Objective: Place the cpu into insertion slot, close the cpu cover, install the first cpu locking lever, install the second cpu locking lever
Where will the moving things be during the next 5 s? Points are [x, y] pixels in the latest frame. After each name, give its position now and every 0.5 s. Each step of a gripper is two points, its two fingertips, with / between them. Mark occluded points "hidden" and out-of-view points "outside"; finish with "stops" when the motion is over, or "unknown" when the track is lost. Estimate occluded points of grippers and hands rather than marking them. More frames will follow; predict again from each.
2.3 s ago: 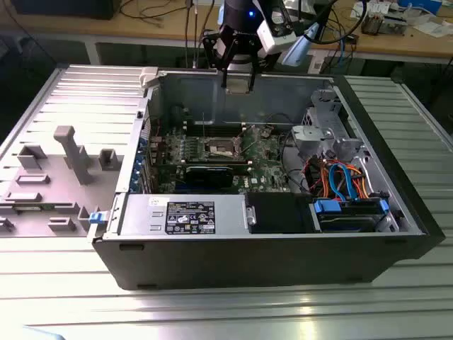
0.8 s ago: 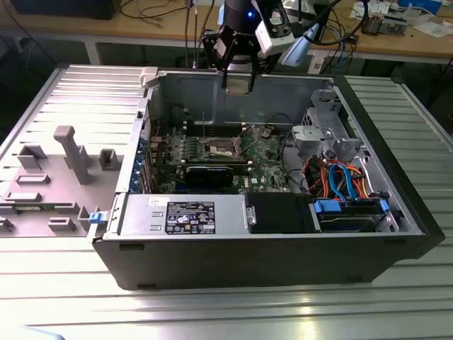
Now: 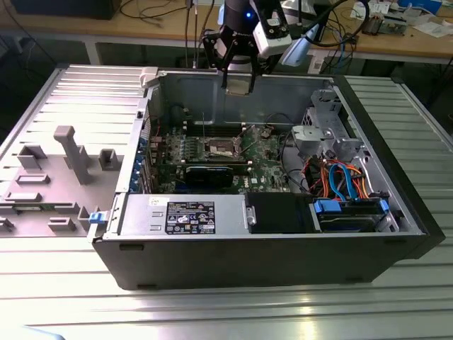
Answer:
gripper: [249, 90]/[226, 88] [249, 91]/[226, 87] [249, 91]/[227, 88] [249, 92]/[227, 88] [250, 93]/[228, 88] [250, 93]/[228, 88] [250, 94]/[228, 88] [250, 95]/[229, 89] [250, 97]/[229, 90] stops

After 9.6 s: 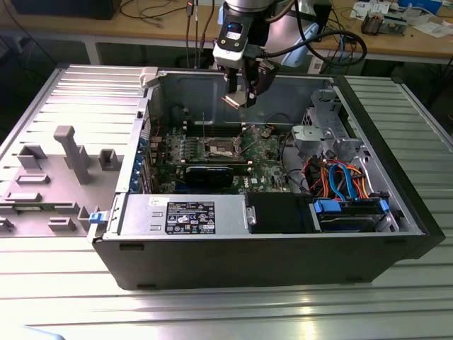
gripper: [248, 106]/[233, 95] [248, 106]/[233, 95] [248, 107]/[233, 96] [247, 109]/[234, 97] [247, 110]/[235, 98] [246, 112]/[235, 99] [245, 113]/[236, 100] stops

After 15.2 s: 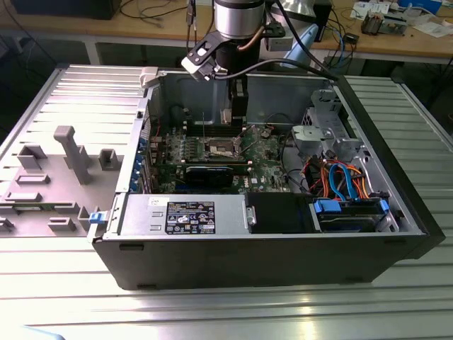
silver square CPU chip: [234, 116] [234, 116] [233, 118] [231, 121] [229, 124] [228, 127] [228, 127] [228, 127] [227, 129] [226, 131] [226, 133]
gripper: [236, 126]/[234, 112] [236, 126]/[234, 112] [235, 127]/[234, 113] [234, 131]/[232, 117] [231, 135]/[229, 121] [230, 135]/[229, 122] [230, 135]/[229, 122] [230, 136]/[229, 122] [230, 138]/[228, 124] [228, 140]/[227, 126] [227, 144]/[226, 130]

